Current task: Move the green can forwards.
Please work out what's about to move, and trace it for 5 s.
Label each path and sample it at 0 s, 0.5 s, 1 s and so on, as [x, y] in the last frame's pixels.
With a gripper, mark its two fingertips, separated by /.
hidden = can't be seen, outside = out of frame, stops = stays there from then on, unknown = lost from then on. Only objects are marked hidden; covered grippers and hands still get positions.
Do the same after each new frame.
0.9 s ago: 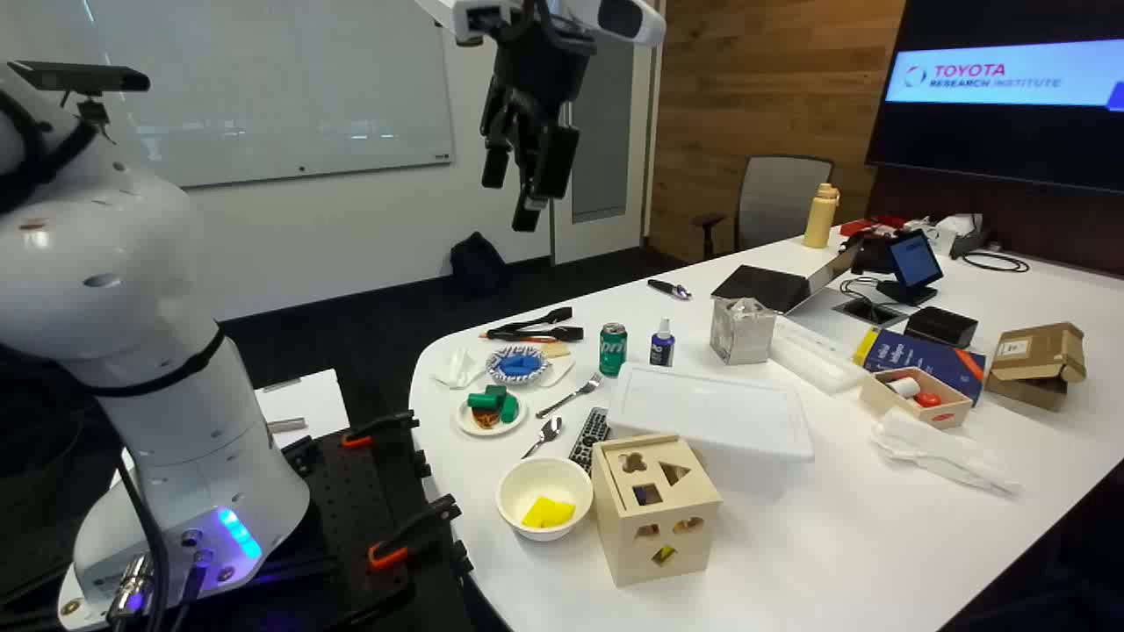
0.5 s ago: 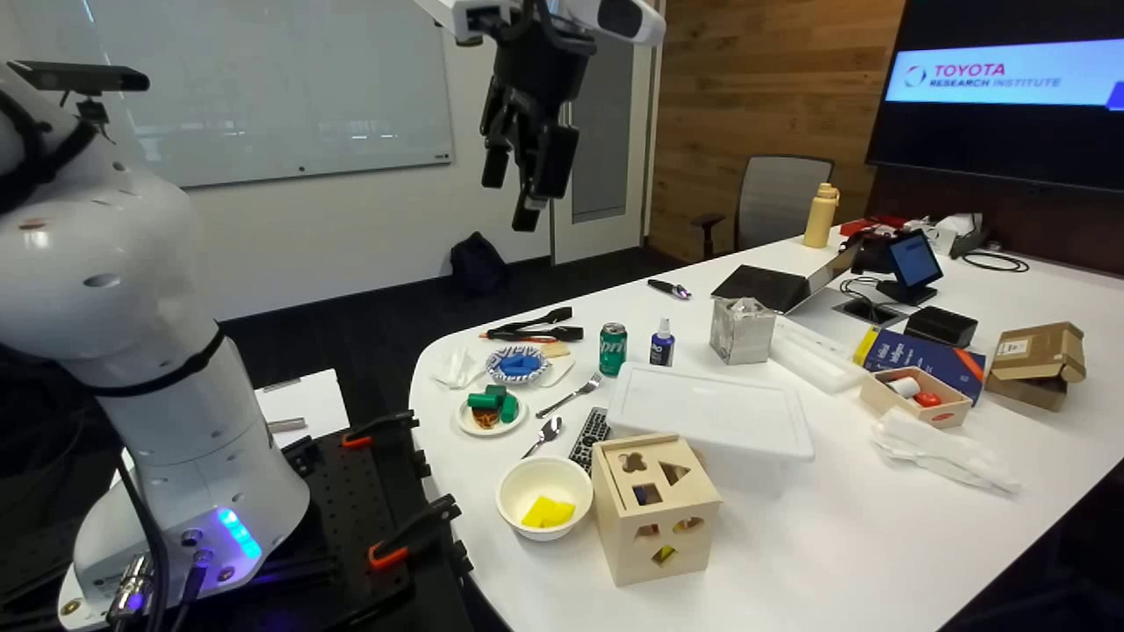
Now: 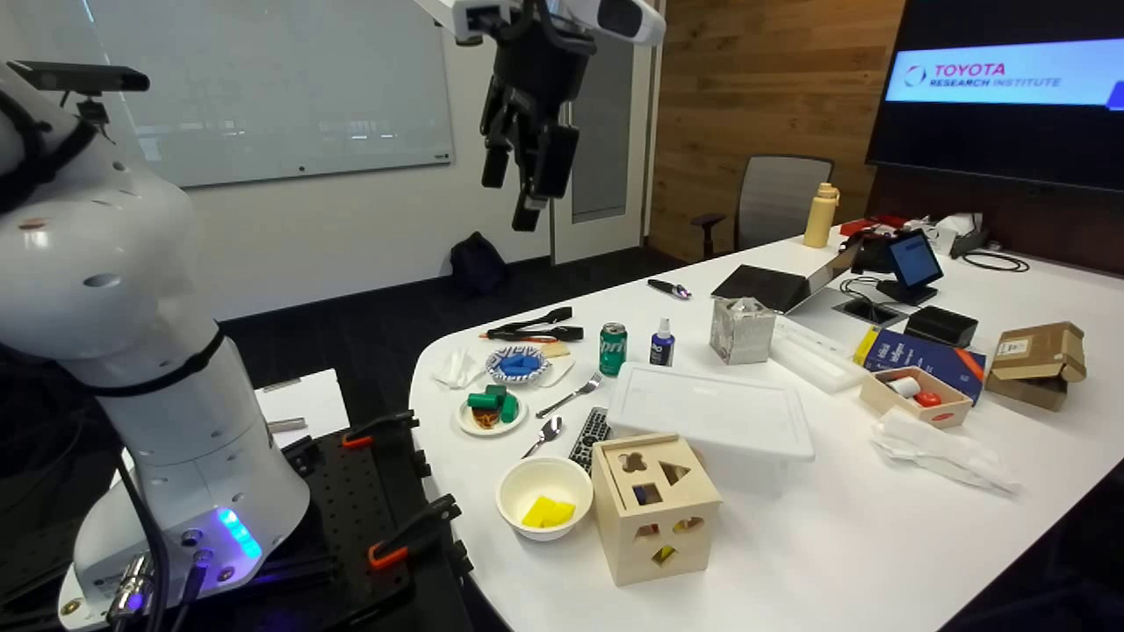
gripper: [526, 229]/[495, 189] [553, 244]/[520, 209] [592, 305]/[560, 279] [610, 346]/[581, 324] [611, 352]/[584, 333] [606, 349]/[581, 333] [621, 340]/[597, 325] [629, 346]/[604, 332] [628, 348]/[609, 337] [626, 349]/[607, 339] [610, 339]/[591, 329]

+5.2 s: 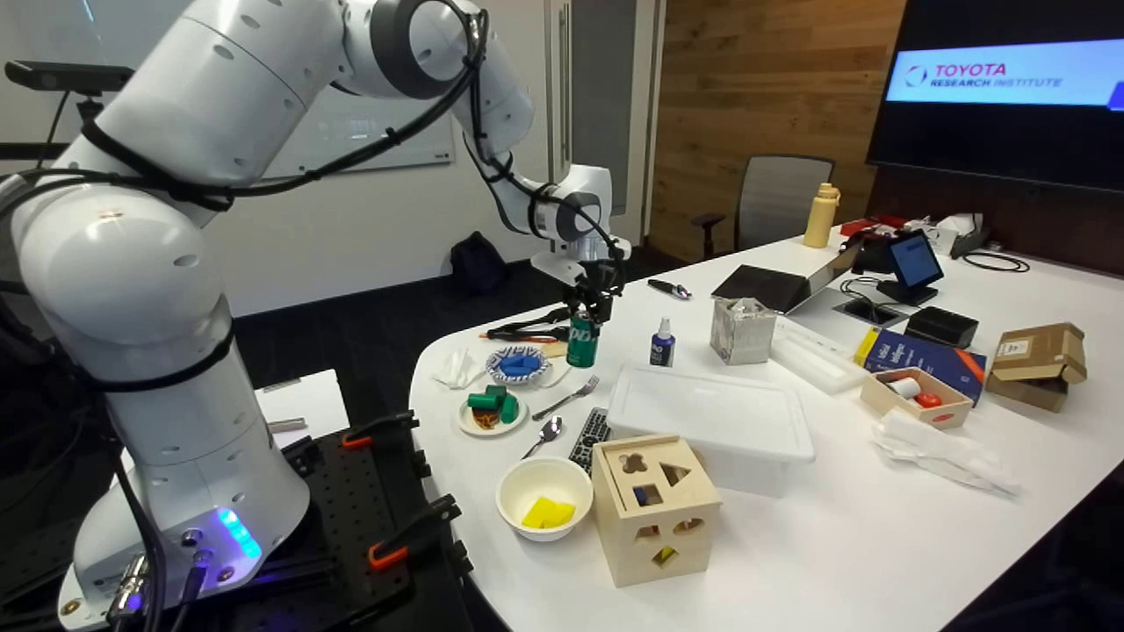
green soda can: [583, 339] [547, 344] [512, 358] [507, 382] [513, 406] [512, 420] stops
gripper: [595, 336]/[577, 325] [558, 339]/[539, 327] [517, 355]/[501, 340] [518, 376]/[506, 359] [517, 405]/[509, 386] [507, 421]/[501, 401] [521, 429]/[514, 408] [528, 423]/[521, 403] [523, 429]/[509, 403] [516, 428]/[499, 403] [524, 390]/[504, 370]

